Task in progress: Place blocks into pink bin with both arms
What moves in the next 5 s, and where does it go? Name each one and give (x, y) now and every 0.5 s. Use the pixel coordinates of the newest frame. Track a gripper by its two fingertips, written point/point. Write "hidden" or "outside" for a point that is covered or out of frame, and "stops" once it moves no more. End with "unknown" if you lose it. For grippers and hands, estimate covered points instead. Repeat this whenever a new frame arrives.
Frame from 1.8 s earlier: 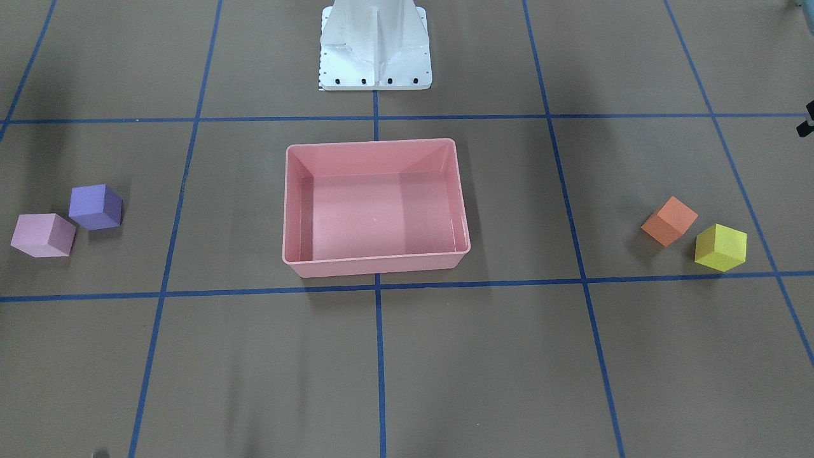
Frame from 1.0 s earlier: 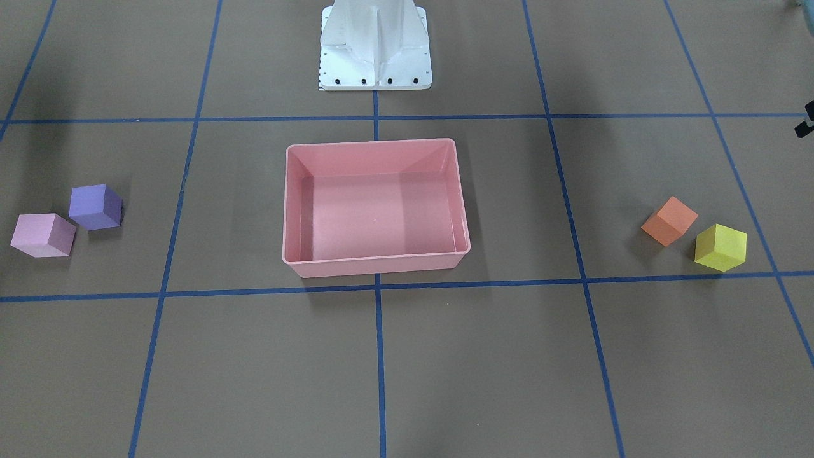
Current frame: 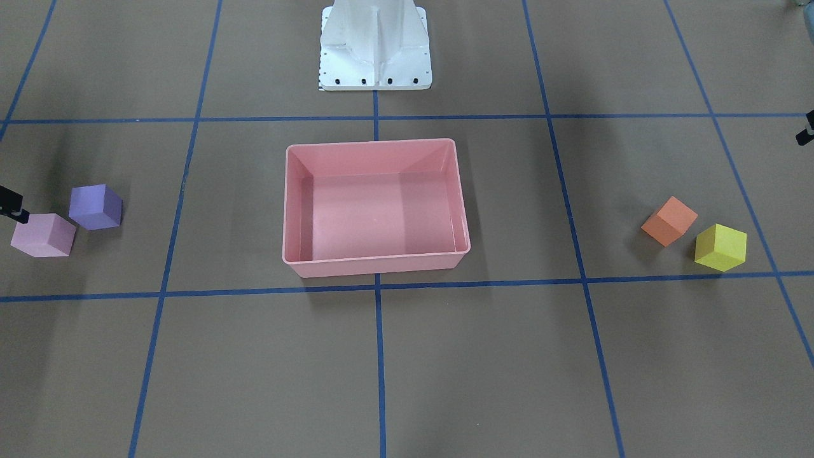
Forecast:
light pink block: (43, 235) (43, 235) (43, 235) (49, 236) (61, 238) (73, 239) (164, 231) (235, 206) (304, 180) (318, 181) (328, 183)
robot's left gripper: outside/(801, 141) outside/(801, 143) outside/(802, 144) outside/(802, 144) outside/(802, 145) (813, 168)/(767, 160) (789, 190)/(740, 178) (751, 205)/(705, 194) (733, 209)/(687, 198) (727, 209)/(682, 203) (712, 203)/(676, 216)
robot's right gripper: (25, 217)/outside (59, 238)/(8, 241) (58, 240)/(7, 241) (59, 238)/(8, 238) (64, 234)/(23, 235) (89, 236)/(55, 236) (178, 231)/(144, 228) (275, 194)/(244, 192) (322, 178)/(291, 178) (337, 180)/(307, 180) (344, 182)/(312, 180)

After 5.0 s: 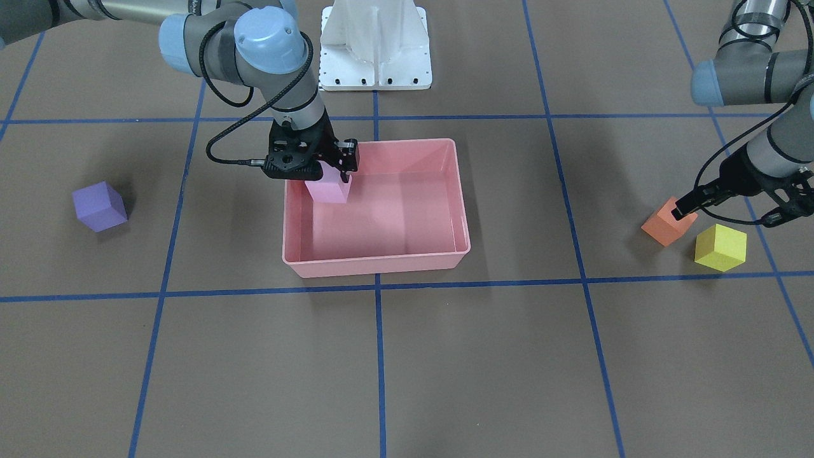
light pink block: (328, 183) (334, 191) (340, 198) stops
orange block: (669, 221) (669, 221) (669, 221) (669, 221) (655, 225) (607, 226) (528, 207) (449, 189) (421, 186) (409, 189) (407, 193)
robot's left gripper: (712, 203)/(676, 216) (689, 205)/(661, 227) (689, 206)/(662, 229) (684, 204)/(657, 227) (671, 209)/(653, 224) (614, 220)/(597, 236) (534, 190)/(513, 207) (455, 172)/(429, 184) (426, 168)/(400, 177) (418, 175)/(393, 184) (419, 175)/(393, 185)
robot's right gripper: (344, 182)/(312, 180) (350, 180)/(305, 178) (341, 188)/(296, 185) (331, 189)/(284, 185) (277, 203)/(230, 194) (182, 213)/(133, 203) (130, 206)/(78, 203) (111, 204)/(58, 213) (109, 203)/(57, 214) (121, 200)/(71, 212) (128, 195)/(81, 207)

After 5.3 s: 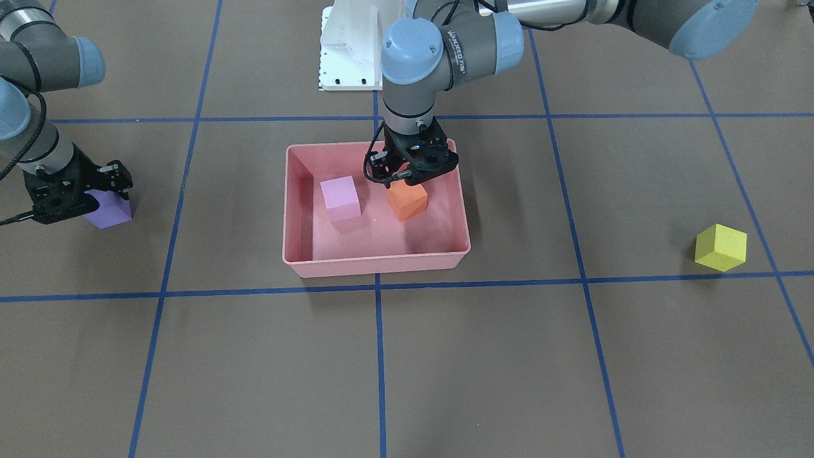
purple block: (107, 206) (110, 206) (191, 207) (271, 208) (310, 211) (348, 214) (369, 218) (366, 223) (363, 229) stops
yellow block: (720, 247) (720, 247) (720, 247) (720, 247) (720, 247) (720, 247) (719, 247) (717, 248) (716, 249) (676, 242) (576, 222)
robot's left gripper: (422, 173)/(390, 186) (433, 166)/(390, 179) (550, 158)/(502, 163) (707, 187)/(652, 182) (809, 244)/(751, 232) (805, 253)/(752, 238) (794, 251)/(745, 237) (755, 251)/(710, 239) (744, 256)/(702, 243) (706, 253)/(680, 246) (613, 227)/(587, 224)
robot's right gripper: (127, 196)/(83, 207) (131, 199)/(99, 208) (199, 213)/(164, 219) (303, 198)/(269, 200) (375, 197)/(344, 197) (386, 210)/(356, 209) (389, 213)/(349, 212) (372, 210)/(324, 211) (354, 207)/(306, 208) (284, 211)/(233, 212) (183, 217)/(130, 219)

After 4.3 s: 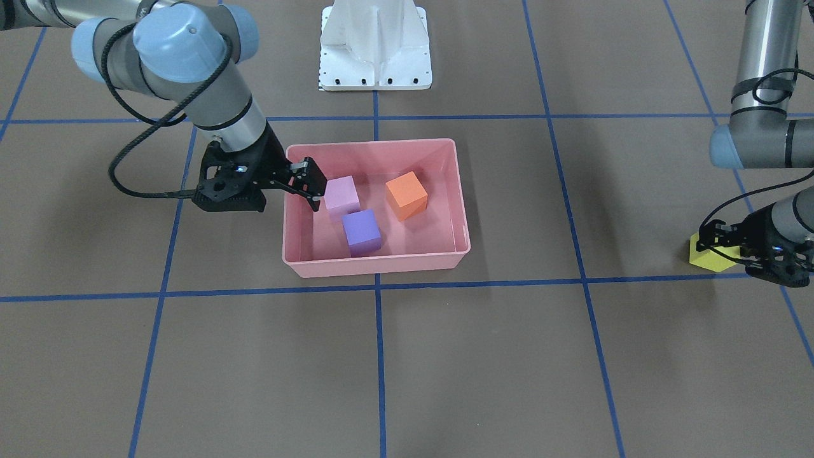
yellow block: (715, 249) (615, 230) (514, 210) (435, 198) (428, 213) (422, 227) (406, 237) stops
robot's left gripper: (728, 255)/(698, 247) (661, 247)/(636, 242) (516, 195)/(488, 194) (445, 202)/(416, 203) (438, 220)/(410, 222) (437, 222)/(409, 224) (443, 220)/(401, 222) (493, 196)/(447, 195) (677, 180)/(630, 169) outside/(798, 173) outside
robot's right gripper: (319, 209)/(269, 210) (219, 214)/(167, 216) (152, 220)/(99, 221) (143, 222)/(91, 222) (143, 223)/(90, 223) (142, 224)/(90, 224) (143, 225)/(90, 224) (89, 227)/(33, 227) outside outside outside

